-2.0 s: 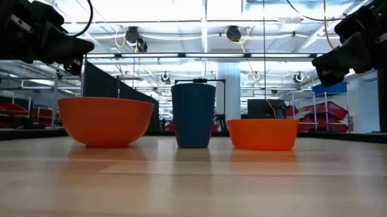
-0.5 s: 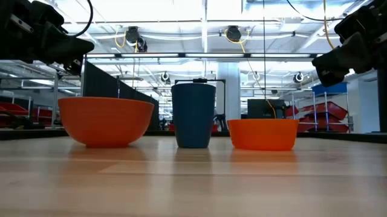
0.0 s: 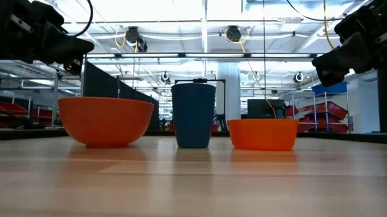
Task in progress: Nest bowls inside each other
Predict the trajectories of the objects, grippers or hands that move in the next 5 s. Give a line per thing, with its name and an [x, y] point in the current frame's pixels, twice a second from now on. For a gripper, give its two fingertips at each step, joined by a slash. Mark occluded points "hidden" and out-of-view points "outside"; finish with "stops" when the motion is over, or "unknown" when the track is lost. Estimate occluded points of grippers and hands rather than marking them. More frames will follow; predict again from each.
robot's left gripper: [92, 44]/[92, 44] [92, 44]/[92, 44] [92, 44]/[92, 44] [92, 44]/[92, 44] [92, 44]/[92, 44] [92, 44]/[92, 44] [93, 45]/[93, 45] [94, 46]/[94, 46] [95, 48]/[95, 48] [95, 47]/[95, 47] [95, 4]/[95, 4]
robot's right gripper: [312, 66]/[312, 66] [312, 66]/[312, 66] [312, 66]/[312, 66] [312, 66]/[312, 66] [312, 66]/[312, 66] [312, 66]/[312, 66] [312, 66]/[312, 66] [312, 66]/[312, 66] [312, 66]/[312, 66] [311, 59]/[311, 59] [308, 10]/[308, 10]

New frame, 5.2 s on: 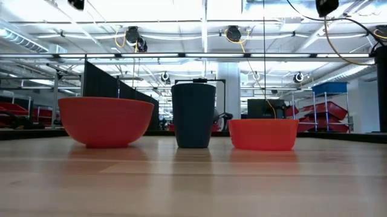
robot's right gripper: outside outside outside outside outside outside outside outside [301, 1]/[301, 1] stops

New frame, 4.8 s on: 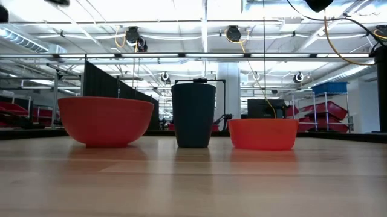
green bowl: hidden hidden hidden hidden hidden [60, 5] [75, 4] [97, 2] stops
robot's left gripper: outside outside outside outside outside [89, 1]/[89, 1] outside outside outside stops
robot's right gripper: [301, 1]/[301, 1] [301, 1]/[301, 1] [301, 1]/[301, 1] [305, 1]/[305, 1] [331, 2]/[331, 2] outside outside outside outside outside outside

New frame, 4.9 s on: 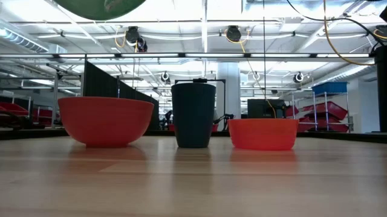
large pale pink bowl: hidden hidden hidden hidden hidden [372, 80] [348, 75] [335, 67] [319, 84] [314, 86] [311, 87]
robot's right gripper: outside outside outside outside outside outside [351, 117]/[350, 117] [329, 119]/[328, 119] [288, 122]/[288, 123] [289, 123]/[289, 124] [269, 98]/[268, 102]

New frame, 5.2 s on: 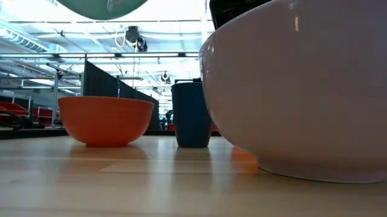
green bowl: [102, 2] hidden hidden hidden [248, 12] [268, 40] [281, 56] [291, 64] [293, 52] stops
robot's left gripper: outside outside outside outside [260, 6]/[260, 6] [266, 35]/[266, 35] [267, 32]/[267, 32] [271, 45]/[272, 38] [270, 39]/[271, 31] [199, 46]/[198, 42] [147, 60]/[146, 59]
robot's right gripper: [263, 79]/[262, 85] [275, 72]/[275, 74] [273, 55]/[275, 56] [275, 44]/[277, 45] [269, 41]/[272, 43] [261, 38]/[263, 40] [259, 38]/[262, 40] [258, 37]/[261, 39] [258, 37]/[260, 39] [258, 37]/[261, 39] [255, 35]/[257, 37]

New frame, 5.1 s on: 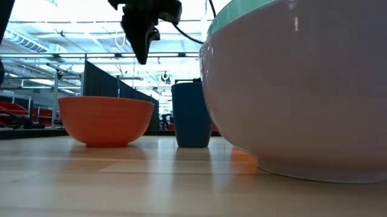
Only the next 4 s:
robot's left gripper: [143, 65]/[142, 64] [130, 77]/[130, 77] [112, 87]/[114, 87] [108, 106]/[112, 106] [106, 114]/[112, 115] [103, 117]/[109, 118] [109, 118]/[111, 119] [113, 122]/[114, 122] [113, 121]/[113, 121]
robot's right gripper: [255, 35]/[257, 37] [254, 34]/[256, 37] [254, 34]/[256, 36] [254, 33]/[255, 35] [251, 30]/[252, 33] [243, 26]/[244, 29] [212, 23]/[213, 28] [184, 13]/[186, 20] [179, 25]/[181, 32]

